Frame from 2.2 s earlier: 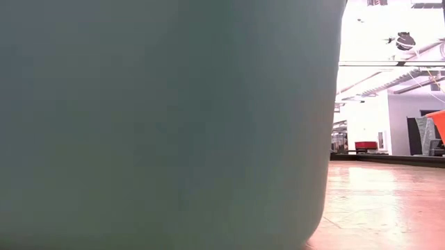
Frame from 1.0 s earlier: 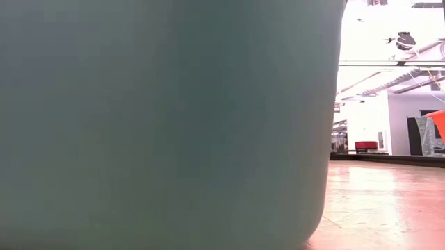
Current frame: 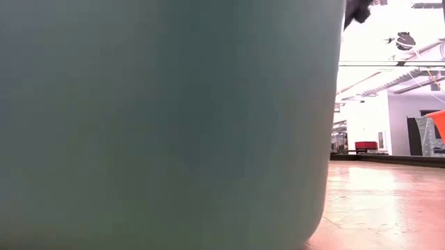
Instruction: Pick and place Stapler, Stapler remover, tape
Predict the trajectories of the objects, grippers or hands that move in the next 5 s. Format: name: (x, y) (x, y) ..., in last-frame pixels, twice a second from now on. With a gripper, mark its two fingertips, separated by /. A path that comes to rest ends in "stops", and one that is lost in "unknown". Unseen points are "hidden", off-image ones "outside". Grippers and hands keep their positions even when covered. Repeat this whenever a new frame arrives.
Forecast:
teal plastic bin: (165, 118) (165, 118) (165, 118) (198, 122) (264, 87) (256, 125) stops

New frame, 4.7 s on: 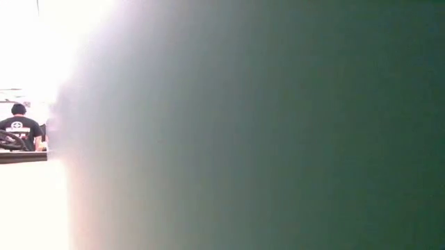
teal plastic bin: (256, 125) (259, 125) (261, 125) (264, 125) (264, 125) (267, 125) (276, 122) (285, 119) stops

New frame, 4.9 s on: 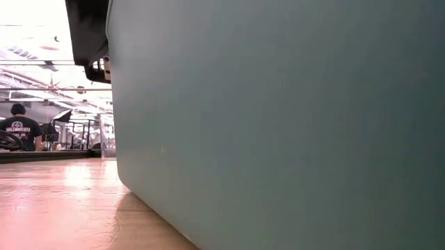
teal plastic bin: (285, 119) (285, 119) (281, 106) (227, 101) (143, 120) (125, 117) (125, 117) (125, 117) (125, 117) (125, 117) (121, 117)
right gripper: outside outside outside outside (275, 100)/(279, 108) (262, 104)/(269, 110) (234, 123)/(248, 128) (210, 138)/(228, 142) (222, 157)/(240, 160) (219, 156)/(235, 160) (221, 160)/(229, 163)

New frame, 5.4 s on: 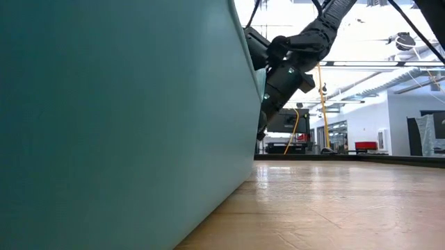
right gripper: (221, 157)/(227, 159) (228, 116)/(234, 118) (216, 65)/(221, 67) outside outside outside outside outside outside outside outside

